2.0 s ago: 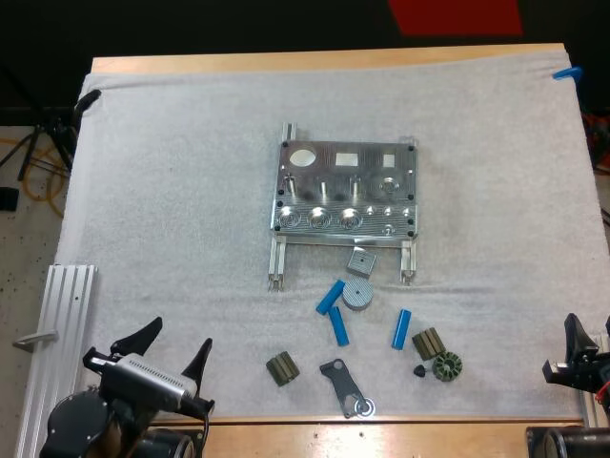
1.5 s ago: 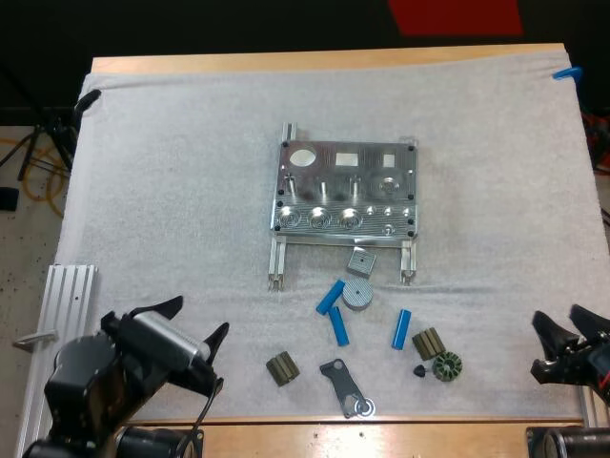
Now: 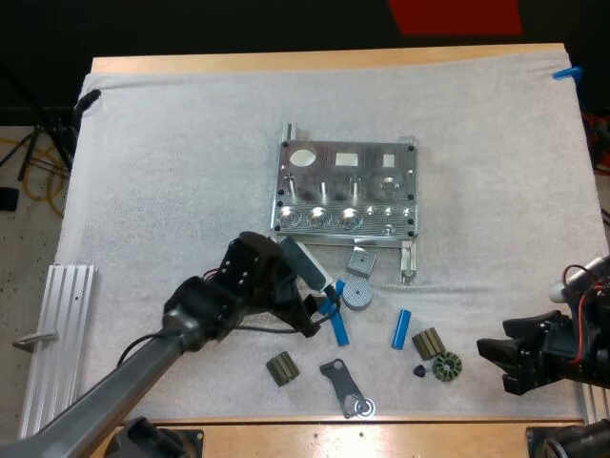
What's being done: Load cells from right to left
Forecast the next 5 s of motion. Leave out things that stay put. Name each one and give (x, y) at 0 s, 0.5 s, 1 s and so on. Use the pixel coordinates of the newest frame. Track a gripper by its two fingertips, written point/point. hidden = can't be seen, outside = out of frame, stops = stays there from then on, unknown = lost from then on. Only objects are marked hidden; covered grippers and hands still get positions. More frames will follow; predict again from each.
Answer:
blue cylindrical battery cell: (331, 297) (331, 297) (331, 297) (331, 297) (331, 295) (329, 299) (324, 303) (328, 330) (332, 346) (335, 348) (337, 349)
robot's left gripper: (304, 269)/(334, 294) (304, 278)/(334, 301) (313, 286)/(341, 312) (316, 280)/(346, 304) (319, 283)/(347, 304) (329, 300)/(338, 307) (319, 300)/(328, 311) (316, 317)/(323, 331) (334, 352)/(339, 368) (332, 347)/(337, 363) (335, 342)/(341, 358)
robot's right gripper: (478, 349)/(500, 320) (480, 347)/(503, 319) (480, 344)/(502, 315) (480, 344)/(502, 315) (480, 344)/(502, 315) (480, 344)/(502, 315) (472, 350)/(492, 321) (444, 329)/(457, 305) (397, 343)/(405, 321) (362, 360)/(375, 339) (349, 351)/(364, 334)

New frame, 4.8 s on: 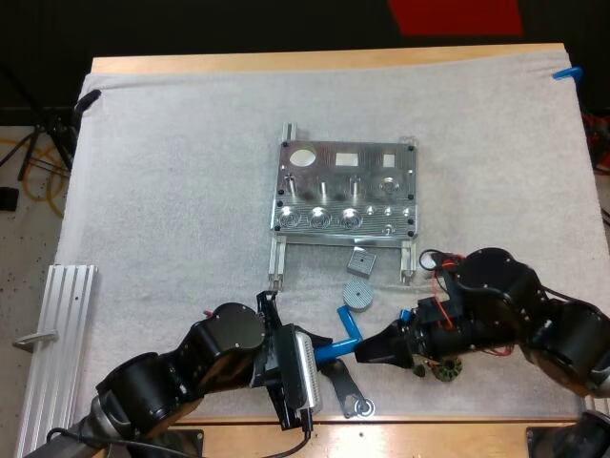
blue cylindrical battery cell: (336, 349) (337, 348) (337, 347) (337, 347) (339, 348) (349, 351) (381, 342) (404, 314) (414, 294) (423, 259) (409, 214)
robot's left gripper: (333, 345)/(339, 361) (336, 342)/(341, 358) (336, 342)/(341, 358) (336, 341)/(342, 358) (338, 344)/(345, 369) (310, 335)/(329, 379) (271, 313)/(304, 346) (239, 314)/(280, 332) (251, 295)/(292, 316) (252, 294)/(292, 316) (258, 285)/(299, 308)
robot's right gripper: (356, 355)/(370, 337) (342, 345)/(357, 330) (343, 343)/(353, 333) (345, 341)/(351, 335) (346, 342)/(351, 336) (347, 341)/(352, 333) (380, 348)/(386, 336) (403, 315)/(411, 301) (410, 299)/(417, 285) (417, 272)/(424, 258) (406, 215)/(413, 202)

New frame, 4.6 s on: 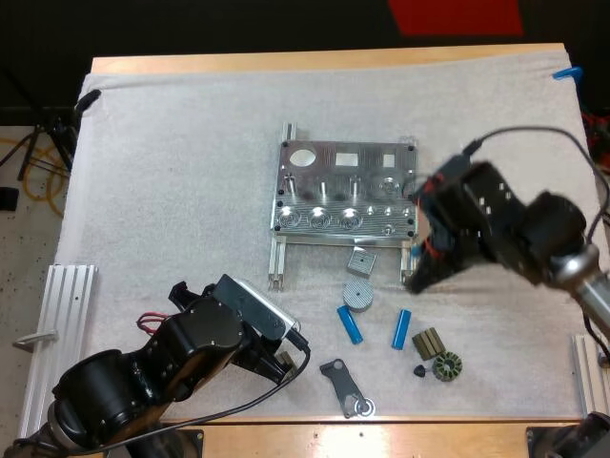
blue cylindrical battery cell: (425, 249) (405, 205) (396, 201) (407, 198) (407, 201) stops
robot's left gripper: (252, 294)/(292, 316) (259, 285)/(300, 307) (259, 285)/(300, 307) (259, 285)/(300, 307) (259, 285)/(300, 307) (259, 285)/(300, 307) (259, 285)/(300, 307) (259, 285)/(300, 307) (259, 285)/(300, 307) (259, 284)/(299, 308) (278, 289)/(309, 327)
robot's right gripper: (419, 253)/(426, 239) (403, 210)/(410, 197) (400, 207)/(405, 195) (404, 201)/(410, 189) (404, 202)/(410, 190) (403, 207)/(409, 196) (401, 204)/(407, 193) (391, 214)/(406, 189) (402, 192)/(420, 163) (421, 198)/(444, 168) (437, 228)/(462, 196)

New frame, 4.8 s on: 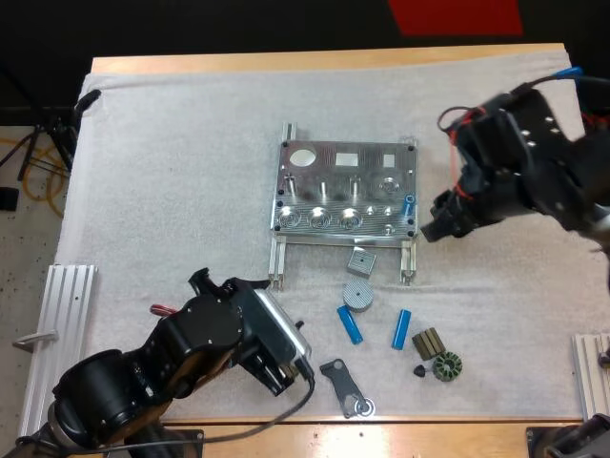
robot's left gripper: (270, 288)/(305, 321) (302, 294)/(326, 335) (345, 301)/(337, 344) (363, 316)/(339, 350) (364, 329)/(342, 358) (363, 303)/(344, 333) (362, 300)/(342, 330) (370, 311)/(348, 339) (370, 317)/(353, 337) (365, 323)/(356, 333) (365, 311)/(359, 323)
robot's right gripper: (432, 216)/(457, 185) (450, 238)/(476, 204) (455, 241)/(482, 206) stops

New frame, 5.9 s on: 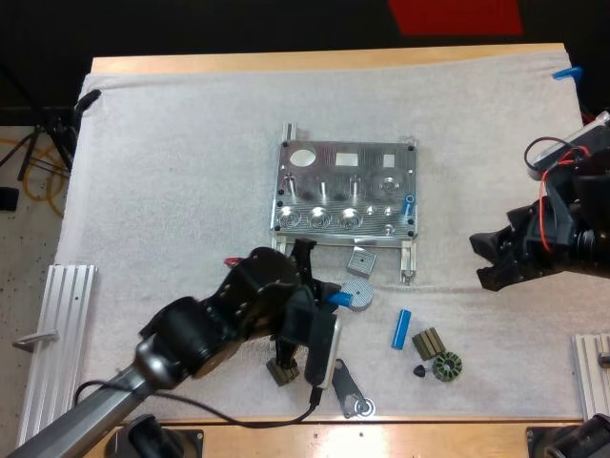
blue cylindrical battery cell: (333, 297) (328, 294) (332, 289) (337, 280) (337, 280) (343, 272) (345, 265) (345, 263) stops
robot's left gripper: (344, 285)/(344, 301) (338, 283)/(340, 300) (341, 279)/(343, 296) (348, 269)/(350, 286) (348, 269)/(350, 286) (352, 261)/(355, 278) (357, 254)/(360, 271) (358, 251)/(362, 268) stops
robot's right gripper: (468, 247)/(498, 212) (419, 269)/(442, 240) (395, 272)/(414, 249) (389, 261)/(409, 238) (389, 257)/(408, 235) (371, 260)/(390, 242) (359, 261)/(379, 242) (354, 260)/(374, 242) (353, 263)/(372, 245) (358, 258)/(367, 249) (358, 257)/(366, 250)

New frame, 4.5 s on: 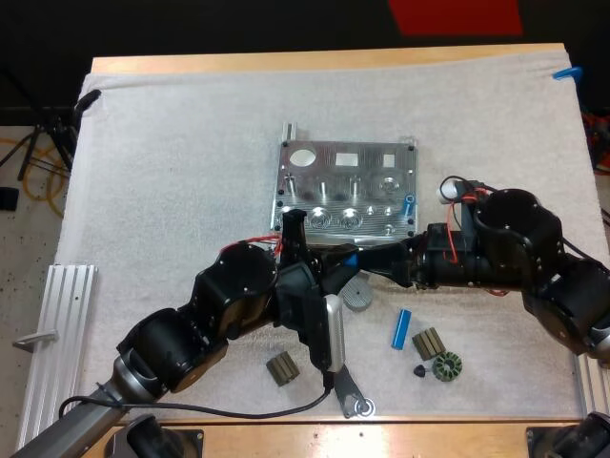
blue cylindrical battery cell: (346, 260) (346, 259) (346, 259) (347, 260) (352, 264) (356, 268) (378, 269) (404, 258) (399, 224) hidden hidden
robot's left gripper: (360, 248)/(364, 264) (360, 248)/(364, 264) (360, 248)/(364, 265) (346, 221)/(366, 270) (287, 226)/(325, 271) (257, 265)/(297, 301) (247, 289)/(287, 317) (243, 295)/(284, 321) (239, 303)/(279, 329) stops
robot's right gripper: (358, 258)/(367, 249) (358, 257)/(366, 250) (358, 259)/(365, 251) (358, 260)/(365, 251) (361, 263)/(368, 252) (365, 266)/(371, 255) (385, 277)/(393, 265) (405, 260)/(413, 246) (397, 226)/(405, 212) (392, 207)/(398, 193) (383, 199)/(389, 186)

